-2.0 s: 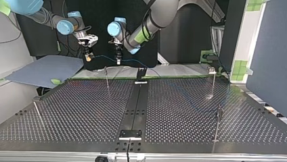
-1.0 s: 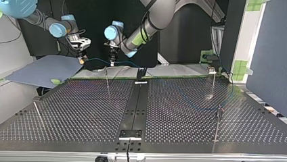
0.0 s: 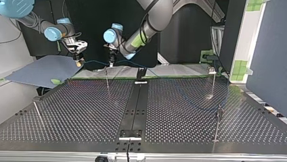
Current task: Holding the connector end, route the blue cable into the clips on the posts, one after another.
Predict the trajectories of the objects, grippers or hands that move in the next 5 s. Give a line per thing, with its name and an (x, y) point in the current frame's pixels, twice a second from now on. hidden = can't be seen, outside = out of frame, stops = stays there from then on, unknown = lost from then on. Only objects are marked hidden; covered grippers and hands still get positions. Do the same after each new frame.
blue cable: (164, 81) (164, 81) (164, 81) (164, 82) (163, 84) (162, 86) (163, 83) (162, 90) stops
robot's left gripper: (111, 66) (113, 69) (113, 70) (112, 71) (112, 74) (115, 76) (113, 76) (116, 81) (117, 82) (118, 83) (119, 84)
robot's right gripper: (81, 63) (82, 65) (80, 65) (82, 64) (80, 67) (79, 70) (83, 69) (82, 74) (80, 79) (80, 80) (79, 81)

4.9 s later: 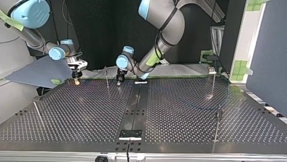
blue cable: (161, 89) (161, 89) (161, 86) (162, 82) stops
robot's left gripper: (119, 84) (118, 83) (117, 81) (114, 78) (114, 69) (114, 65) (107, 66) (106, 66) (109, 65) stops

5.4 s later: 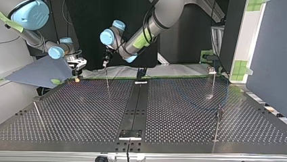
robot's left gripper: (106, 63) (110, 69) (114, 70) (122, 77) (128, 77) (131, 73) (137, 66) (144, 57) (151, 47) stops
robot's right gripper: (80, 78) (80, 79) (81, 78) (81, 78) (82, 78) (83, 78) (82, 78) (76, 79) (73, 80) (71, 83) (71, 83)

